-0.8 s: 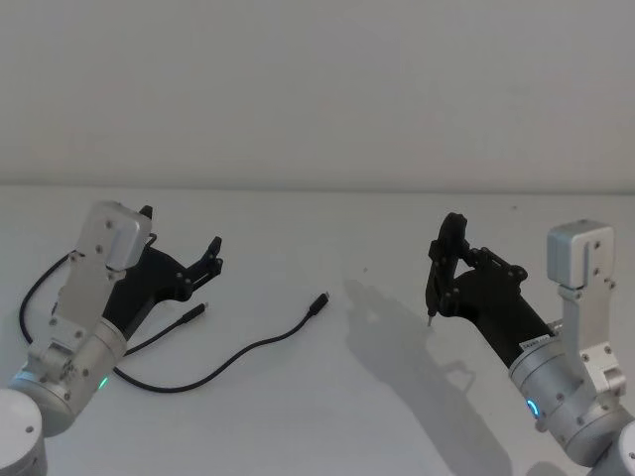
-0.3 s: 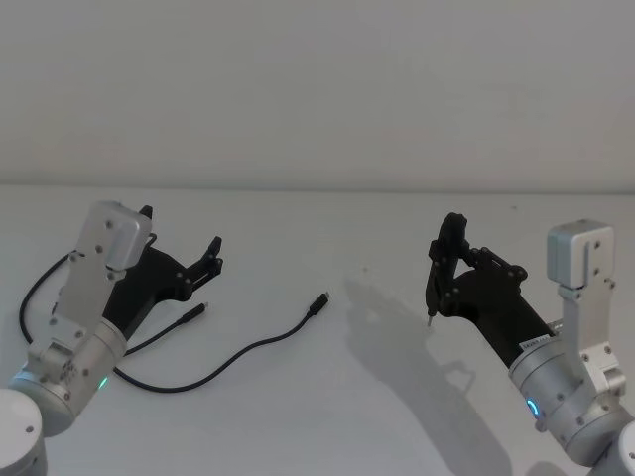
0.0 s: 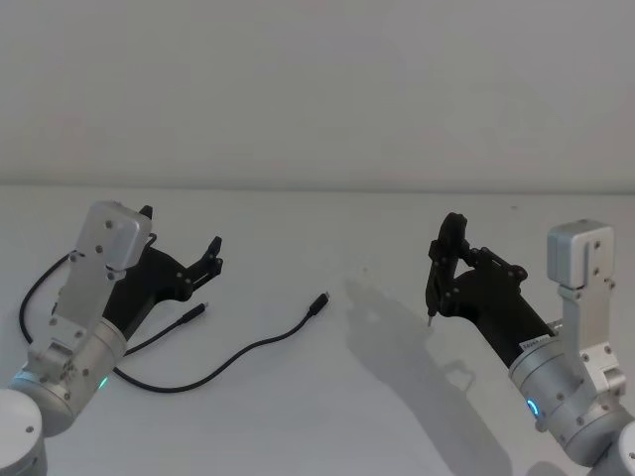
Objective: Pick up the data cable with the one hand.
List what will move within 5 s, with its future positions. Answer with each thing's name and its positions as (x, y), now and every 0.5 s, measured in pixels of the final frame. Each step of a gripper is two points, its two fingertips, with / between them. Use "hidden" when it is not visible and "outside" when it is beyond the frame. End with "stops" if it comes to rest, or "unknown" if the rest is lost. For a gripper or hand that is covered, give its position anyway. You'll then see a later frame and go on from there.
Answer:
black screwdriver: (443, 261) (443, 261) (443, 259) (443, 257) (443, 256) (440, 254) (422, 244) (397, 234) (372, 226) (355, 218) (346, 214)
left gripper: (148, 207)/(218, 239) (148, 207)/(218, 239) (148, 205)/(218, 237) (148, 204)/(218, 235) (148, 203)/(218, 235) (155, 204)/(224, 236) (182, 222)/(243, 258) (211, 257)/(263, 297) (229, 290)/(273, 334) (237, 304)/(279, 348) (242, 310)/(283, 355)
right gripper: (444, 232)/(458, 237) (444, 232)/(458, 237) (444, 230)/(458, 235) (444, 228)/(458, 233) (444, 228)/(458, 233) (441, 225)/(455, 230) (423, 215)/(437, 220) (397, 205)/(411, 210) (371, 197)/(385, 202) (353, 190)/(367, 195) (344, 186)/(358, 191)

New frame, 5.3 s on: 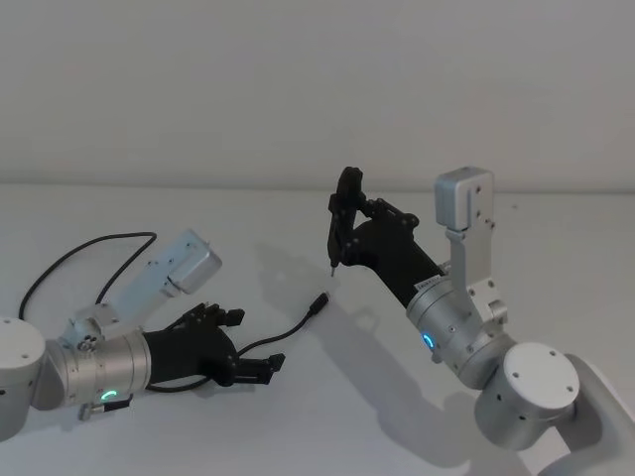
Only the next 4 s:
black screwdriver: (341, 213) (338, 216) (342, 220) (353, 224) (358, 228) (352, 228) (341, 229) stops
left gripper: (243, 314)/(284, 358) (244, 316)/(284, 359) (245, 316)/(284, 359) (253, 323)/(277, 349) (258, 328)/(266, 337) (259, 330)/(263, 335) stops
right gripper: (339, 185)/(353, 190) (336, 188)/(350, 193) (340, 192)/(354, 197) (352, 196)/(366, 201) (358, 200)/(372, 205) (352, 201)/(366, 205) (341, 201)/(355, 206) stops

